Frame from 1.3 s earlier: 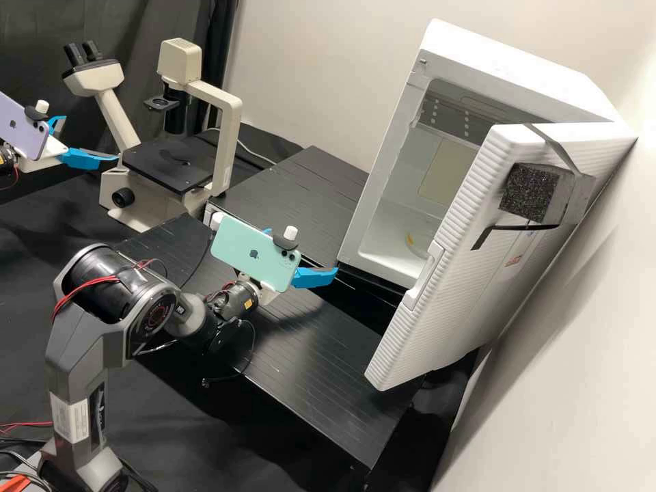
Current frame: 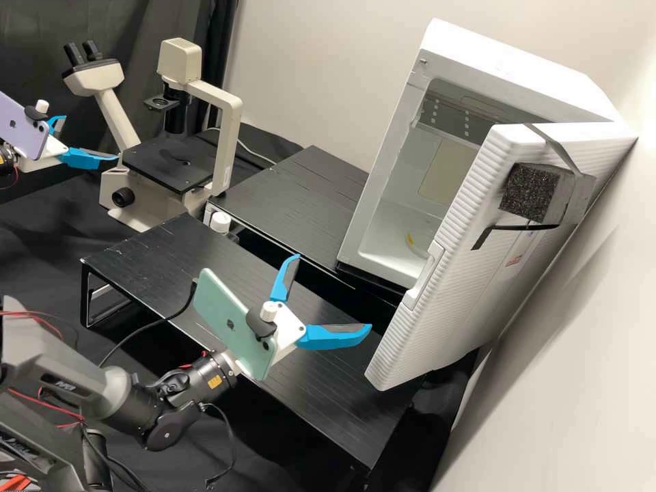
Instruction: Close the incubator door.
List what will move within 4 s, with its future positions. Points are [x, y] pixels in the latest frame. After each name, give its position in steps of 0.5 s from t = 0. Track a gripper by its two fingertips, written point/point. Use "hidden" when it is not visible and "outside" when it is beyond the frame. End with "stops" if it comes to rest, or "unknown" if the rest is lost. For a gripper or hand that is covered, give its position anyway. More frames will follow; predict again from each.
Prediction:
white incubator door: [497, 243] [511, 257] [505, 251] [502, 248] [497, 241] [489, 231] [487, 228] [483, 220] [476, 208]
right gripper: [371, 326]/[299, 255] [404, 359]/[338, 278] [408, 370]/[346, 282] [424, 366]/[361, 280] [416, 330]/[349, 251] [367, 260]/[282, 197] [376, 284]/[295, 215] [391, 305]/[320, 234] [377, 276]/[309, 218]

